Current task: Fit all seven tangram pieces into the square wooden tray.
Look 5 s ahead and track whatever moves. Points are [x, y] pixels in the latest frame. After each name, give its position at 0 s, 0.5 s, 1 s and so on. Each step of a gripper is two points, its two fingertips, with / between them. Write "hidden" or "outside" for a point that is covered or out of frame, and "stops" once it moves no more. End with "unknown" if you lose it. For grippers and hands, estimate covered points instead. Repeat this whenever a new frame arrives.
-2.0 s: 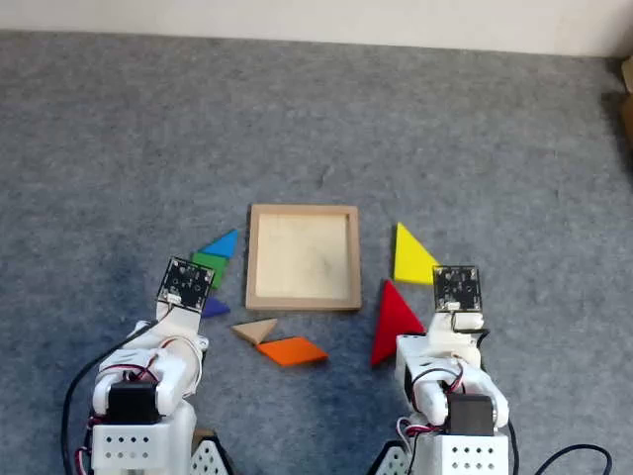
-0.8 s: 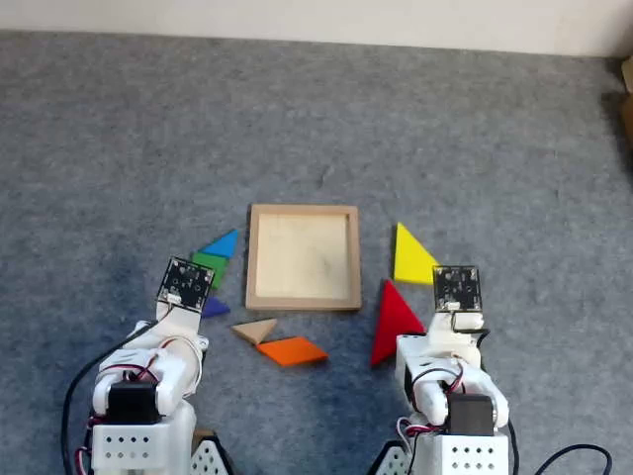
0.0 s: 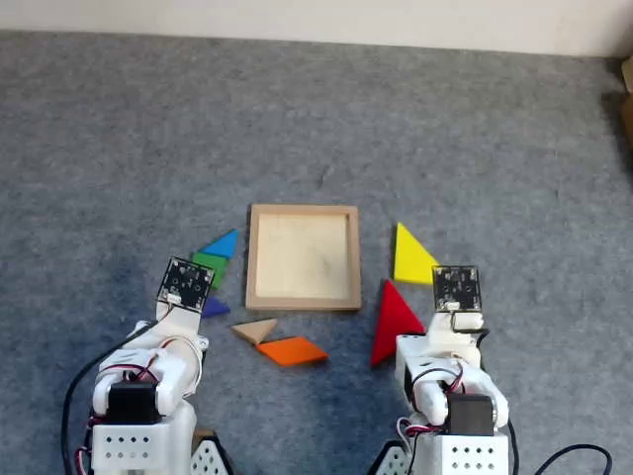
large yellow triangle: [414, 261] [414, 261] [414, 261] [414, 261] [414, 261] [416, 262] [421, 263] [426, 267] [438, 281] stops
right gripper: [439, 319]/[449, 319] [439, 319]/[449, 319] [442, 299]/[452, 298] [441, 274]/[453, 271] [429, 251]/[448, 244] [402, 265]/[436, 251] [398, 271]/[435, 251] [404, 268]/[438, 250] [415, 265]/[447, 248] stops

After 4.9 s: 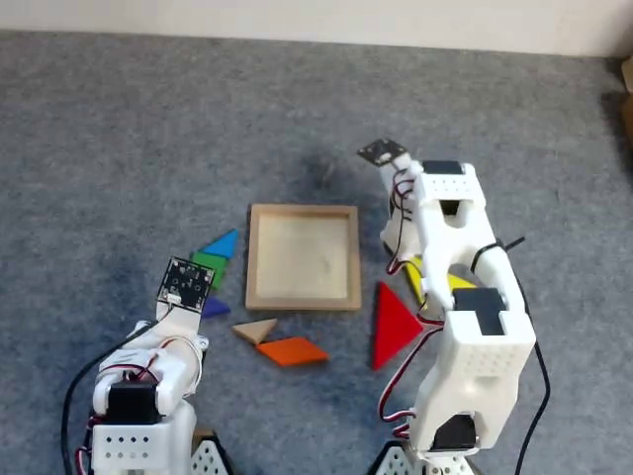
large yellow triangle: [438, 281] [442, 282] [447, 282] [451, 283] [451, 283] [451, 283] [452, 284] [436, 280] [393, 271] [350, 262] [338, 258]
right gripper: [413, 263]/[446, 248] [419, 265]/[454, 255] [425, 266]/[461, 261] [431, 267]/[469, 267] [429, 274]/[468, 275] [430, 278]/[467, 280] [434, 278]/[468, 281] [417, 274]/[449, 277] [371, 265]/[402, 265] [324, 256]/[356, 253] [312, 253]/[344, 250]

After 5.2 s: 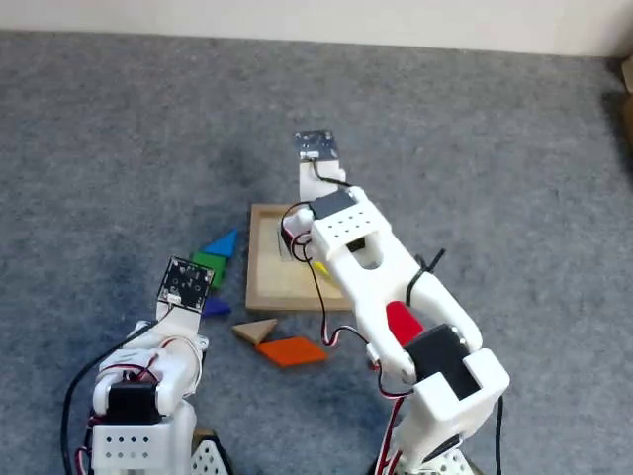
right gripper: [311, 252]/[342, 249] [315, 254]/[346, 250] [319, 257]/[350, 251] [327, 261]/[358, 254] [350, 273]/[383, 268] [372, 285]/[408, 281] [375, 315]/[413, 310] [374, 331]/[413, 324] [376, 330]/[413, 323] [383, 324]/[415, 319] [390, 316]/[423, 312]

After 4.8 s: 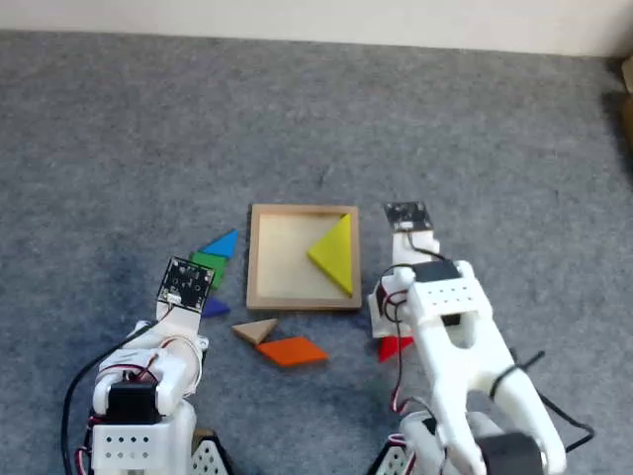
large red triangle: [400, 321] [407, 321] [408, 321] [413, 319] [407, 308] [407, 308] [407, 308] [407, 307] [407, 306] [408, 299] [410, 292]
right gripper: [390, 318]/[421, 314] [391, 313]/[425, 310] [391, 320]/[428, 317] [399, 320]/[431, 318] [397, 309]/[429, 306] [394, 308]/[429, 303] [387, 305]/[424, 297] [390, 303]/[426, 292] [394, 301]/[428, 288] [396, 299]/[428, 287] [399, 297]/[428, 285]

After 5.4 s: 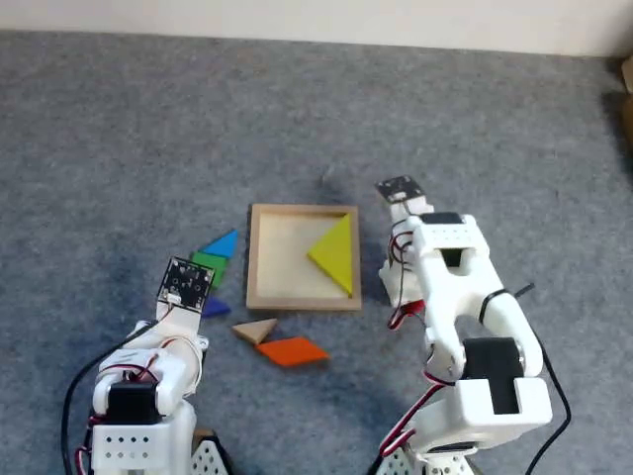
large red triangle: [411, 286] [397, 259] [350, 259] [348, 261] [347, 263] [334, 256] [319, 264] [308, 278] [305, 286] stops
right gripper: [401, 296]/[428, 284] [385, 272]/[408, 250] [334, 271]/[347, 244] [333, 280]/[347, 252] [332, 289]/[346, 259] [324, 265]/[344, 241] [311, 268]/[331, 245] [300, 284]/[318, 260] [297, 292]/[317, 268] [304, 311]/[326, 285] [316, 329]/[339, 304]

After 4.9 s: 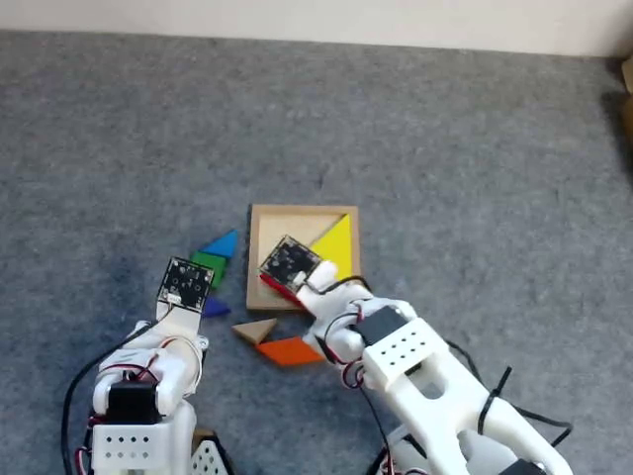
left gripper: [178, 309]/[188, 312] [178, 309]/[188, 312] [178, 309]/[188, 312] [178, 309]/[188, 312] [178, 309]/[188, 312] [178, 309]/[188, 312] [178, 309]/[188, 312] [178, 309]/[188, 312] [178, 309]/[188, 312] [184, 297]/[193, 301] [189, 285]/[198, 291]
right gripper: [313, 334]/[335, 308] [330, 309]/[354, 287] [328, 310]/[351, 290] [325, 312]/[348, 293] [332, 307]/[354, 289] [340, 286]/[361, 272] [355, 282]/[381, 274] [380, 298]/[410, 294] [405, 316]/[437, 315] [407, 314]/[439, 313] [408, 312]/[440, 312]

